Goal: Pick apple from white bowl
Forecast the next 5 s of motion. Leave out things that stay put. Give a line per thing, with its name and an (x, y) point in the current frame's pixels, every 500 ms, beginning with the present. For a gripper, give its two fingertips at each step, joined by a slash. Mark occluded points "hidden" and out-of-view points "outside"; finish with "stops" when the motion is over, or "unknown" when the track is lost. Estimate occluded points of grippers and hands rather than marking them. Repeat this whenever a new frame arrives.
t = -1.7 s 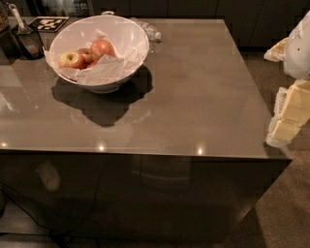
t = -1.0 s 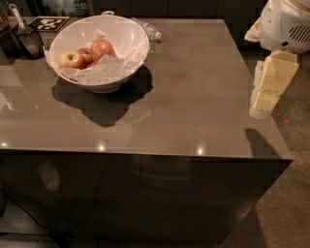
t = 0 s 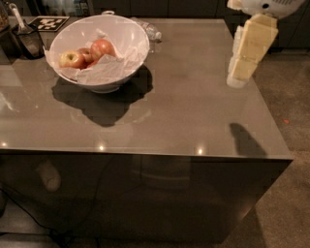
robot gripper: (235, 84)/(233, 71) (212, 57)/(210, 46) (195, 45)/(193, 33) (178, 38)/(177, 26) (157, 29)/(158, 18) (141, 24)/(142, 14) (128, 32)/(128, 21) (116, 38)/(116, 26) (113, 47)/(112, 34) (111, 56)/(110, 42) (110, 59)/(108, 44)

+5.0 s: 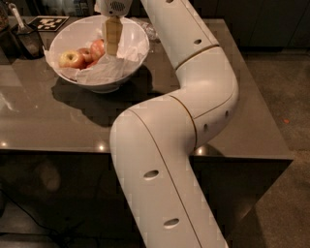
robot gripper: (110, 59)/(108, 44) (110, 60)/(108, 45) (110, 60)/(108, 46) (110, 62)/(108, 48) (112, 62)/(109, 49) (114, 62)/(111, 50) (112, 62)/(109, 52) (109, 61)/(106, 52) (109, 60)/(106, 52) (109, 59)/(106, 52) (106, 47)/(105, 42)

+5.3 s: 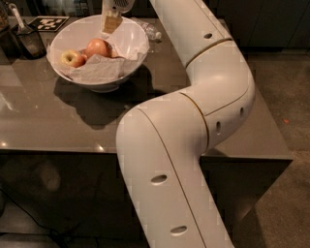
robot gripper: (105, 36)/(105, 33) (106, 35)/(105, 32) (107, 38)/(106, 33) (109, 44)/(106, 34) (113, 51)/(111, 36) (112, 52)/(111, 35) (109, 51)/(108, 34) (108, 52)/(108, 34) (108, 52)/(108, 35) (105, 58)/(107, 40) (105, 60)/(107, 43)

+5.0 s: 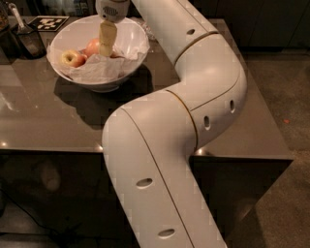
robot gripper: (105, 60)/(107, 43) (98, 63)/(102, 45) (96, 64)/(101, 46) (95, 64)/(100, 47) (95, 63)/(100, 48) (94, 61)/(99, 48) (93, 58)/(97, 47) (89, 54)/(93, 47) (87, 51)/(91, 46) (88, 57)/(92, 45) (88, 62)/(92, 43)

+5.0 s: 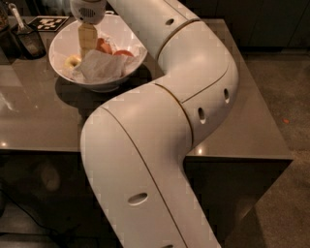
red apple: (100, 49) (100, 49) (100, 49) (100, 50) (99, 50) (98, 50) (96, 50) (96, 49) (96, 49) (92, 44) (88, 38)
robot gripper: (88, 62)/(92, 43) (87, 62)/(92, 42) (87, 61)/(92, 42) (90, 60)/(94, 43) (95, 60)/(99, 44) (97, 59)/(101, 45) (96, 57)/(99, 46) (96, 56)/(99, 46) (96, 56)/(99, 46) (92, 53)/(95, 40) (87, 50)/(90, 35)

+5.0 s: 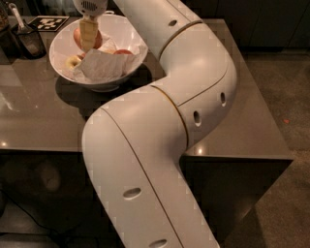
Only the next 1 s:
red apple: (88, 38) (81, 36) (78, 38)
robot gripper: (87, 50)/(90, 35) (82, 49)/(85, 33) (79, 51)/(82, 34)

